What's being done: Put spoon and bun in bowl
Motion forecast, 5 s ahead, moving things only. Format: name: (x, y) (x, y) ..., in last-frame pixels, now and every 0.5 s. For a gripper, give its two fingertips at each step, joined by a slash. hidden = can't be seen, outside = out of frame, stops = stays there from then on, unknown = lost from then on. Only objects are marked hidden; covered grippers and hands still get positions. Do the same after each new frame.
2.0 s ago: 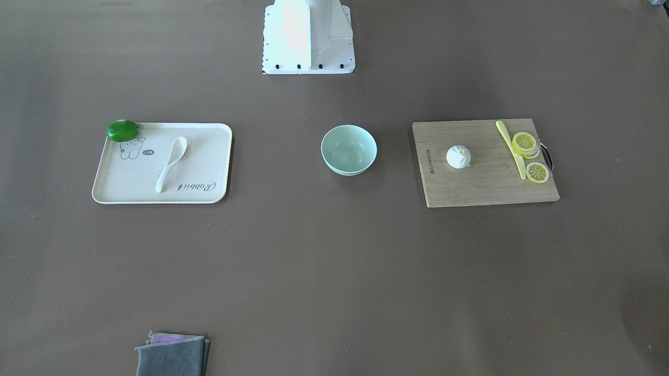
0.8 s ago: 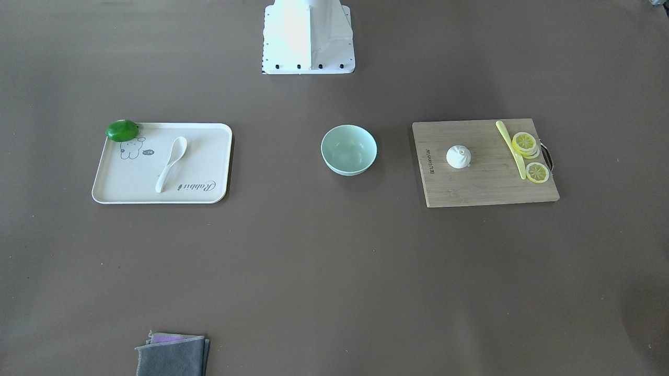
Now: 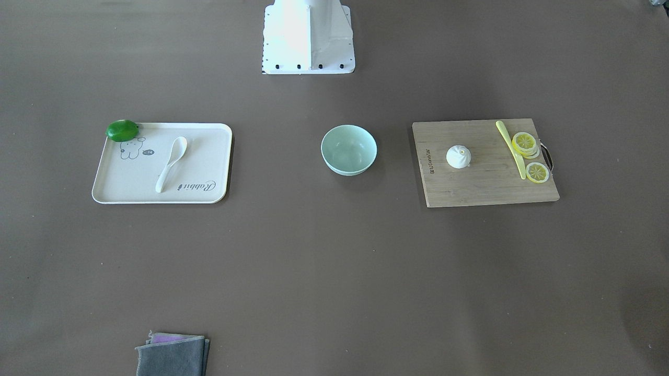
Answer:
white ceramic spoon: (172, 162) (172, 162) (172, 162) (172, 162) (172, 162) (177, 163) (202, 160) (260, 145) (301, 140) (336, 139) (345, 143)
robot's left gripper: outside outside outside/(655, 131) outside/(654, 131) outside/(654, 131) outside/(654, 131) outside/(653, 130) outside/(651, 130) stops
robot's right gripper: outside (45, 145)/outside (132, 164)/(95, 161) (178, 170)/(150, 166) (178, 175)/(155, 171) (174, 176)/(168, 174) (201, 173)/(195, 172) (257, 157)/(251, 155) (314, 150)/(308, 147) (335, 147)/(330, 144) (344, 152)/(338, 149)

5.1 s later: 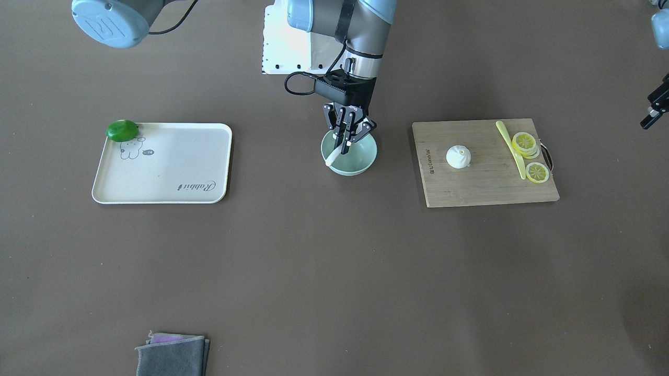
white ceramic spoon: (346, 144) (344, 150) (342, 155) stops
white steamed bun: (458, 157) (458, 157) (458, 157) (458, 157) (458, 157) (445, 155) (415, 152) (389, 150) (372, 147) (358, 144) (358, 144)
robot's left gripper: outside/(648, 126) outside/(644, 127) (602, 151)/(566, 134) (529, 162)/(494, 145) (489, 164)/(457, 148) (472, 164)/(458, 157) (446, 159)/(443, 157) (382, 149)/(379, 147) (361, 149)/(346, 141) (385, 150)/(353, 134) (480, 170)/(444, 155)
robot's right gripper: (343, 153)/(338, 151) (349, 164)/(324, 151) (319, 163)/(283, 150) (241, 154)/(199, 150) (171, 153)/(125, 158) (156, 154)/(109, 160) (156, 155)/(109, 161) (155, 156)/(109, 162) (155, 156)/(108, 162) (150, 156)/(104, 162) (74, 159)/(21, 166)

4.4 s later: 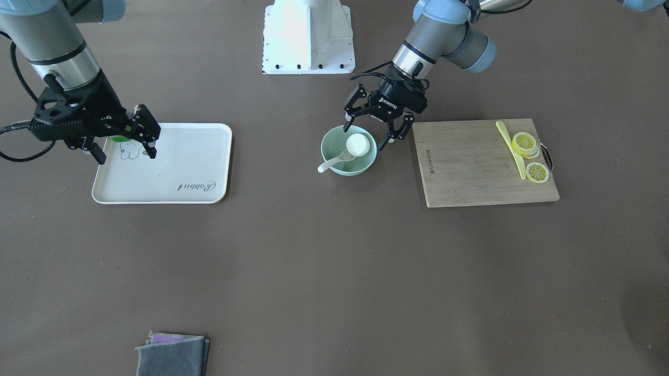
robot's left gripper: (379, 149)/(347, 133) (465, 169)/(429, 154) (594, 166)/(553, 148) outside/(661, 128) outside outside outside stops
robot's right gripper: (152, 156)/(106, 162) (91, 160)/(40, 167) outside outside outside outside outside outside stops

